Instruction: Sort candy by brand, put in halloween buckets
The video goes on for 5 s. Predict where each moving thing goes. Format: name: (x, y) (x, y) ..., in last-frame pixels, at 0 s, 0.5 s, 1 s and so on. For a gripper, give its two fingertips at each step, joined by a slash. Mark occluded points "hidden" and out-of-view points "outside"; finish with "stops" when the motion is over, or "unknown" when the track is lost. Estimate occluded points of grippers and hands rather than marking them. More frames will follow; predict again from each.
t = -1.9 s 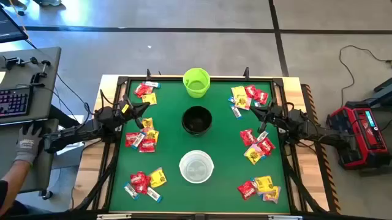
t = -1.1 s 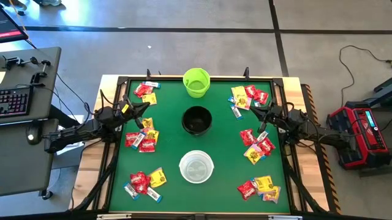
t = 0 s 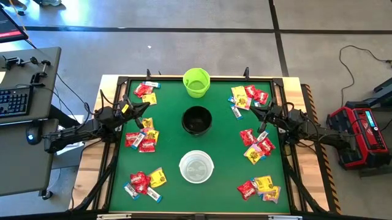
robot's left gripper: (150, 103)/(150, 103) (150, 103)/(150, 103) (150, 103)/(150, 103) (150, 104)/(150, 104) (149, 101)/(149, 101) (147, 97)/(147, 97) (146, 98)/(146, 98) (151, 116)/(151, 116) (144, 125)/(147, 127) (137, 131)/(144, 135) (136, 135)/(143, 139)

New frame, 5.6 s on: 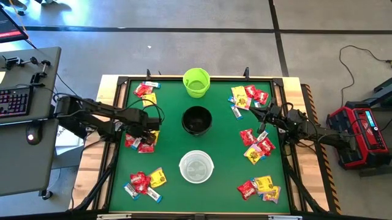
white and blue candy bar: (138, 141) (137, 143) (139, 142) (150, 132) (173, 102) (190, 84) (195, 85) (197, 87) stops
robot's left gripper: (136, 137)/(142, 141) (137, 139)/(141, 142) (139, 140)/(142, 142) (154, 127)/(157, 129) (175, 95)/(178, 97) (193, 74)/(195, 76) (197, 77)/(200, 79) (198, 80)/(200, 82) (197, 81)/(199, 83) (197, 78)/(201, 82) (199, 76)/(201, 80)

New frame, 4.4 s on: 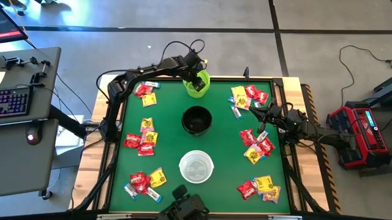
robot's left gripper: (197, 79)/(201, 83) (199, 76)/(203, 80) (197, 72)/(197, 72) (178, 80)/(178, 80) (157, 85)/(157, 85) (158, 85)/(160, 89) (155, 83)/(159, 89) (156, 83)/(159, 90) (156, 82)/(158, 89) (154, 82)/(155, 85) (155, 84)/(155, 84)

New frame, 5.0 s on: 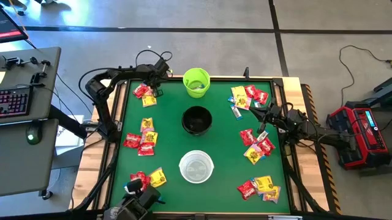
robot's left gripper: (155, 84)/(155, 84) (155, 83)/(155, 83) (158, 79)/(158, 79) (169, 73)/(169, 73) (189, 65)/(189, 65) (195, 77)/(195, 77) (196, 79)/(196, 79) (200, 73)/(200, 73) (183, 79)/(183, 79) (163, 95)/(163, 95) (164, 100)/(164, 100)

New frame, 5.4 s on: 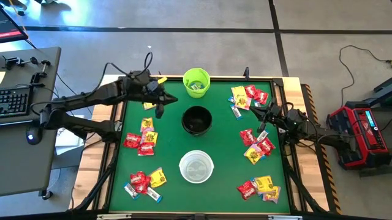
white and blue candy bar: (236, 112) (236, 112) (236, 112) (236, 112) (236, 112) (236, 112) (236, 111) (238, 111) (228, 104) (214, 95) (202, 86)
robot's left gripper: (178, 99)/(178, 99) (175, 96)/(175, 96) (171, 89)/(171, 89) stops
robot's right gripper: (250, 107)/(250, 107) (258, 100)/(258, 100) (287, 81)/(287, 81) (253, 94)/(255, 93) (238, 112)/(245, 109) (236, 117)/(242, 113) (238, 119)/(242, 116) (242, 118)/(243, 118) (233, 112)/(233, 112) (218, 98)/(218, 98) (204, 86)/(204, 86)

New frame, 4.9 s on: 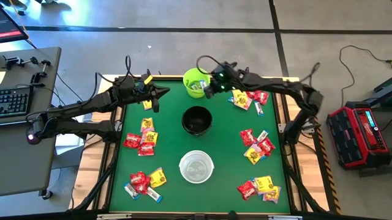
white and blue candy bar: (204, 86) (198, 86) stops
robot's right gripper: (206, 88)/(206, 88) (199, 83)/(199, 83) (198, 82)/(200, 80) (209, 83)/(209, 83) (235, 106)/(235, 106) (264, 127)/(265, 127) (260, 127)/(267, 125) (259, 133)/(260, 126) (261, 138)/(258, 132) (266, 140)/(264, 136) (264, 139)/(261, 135)

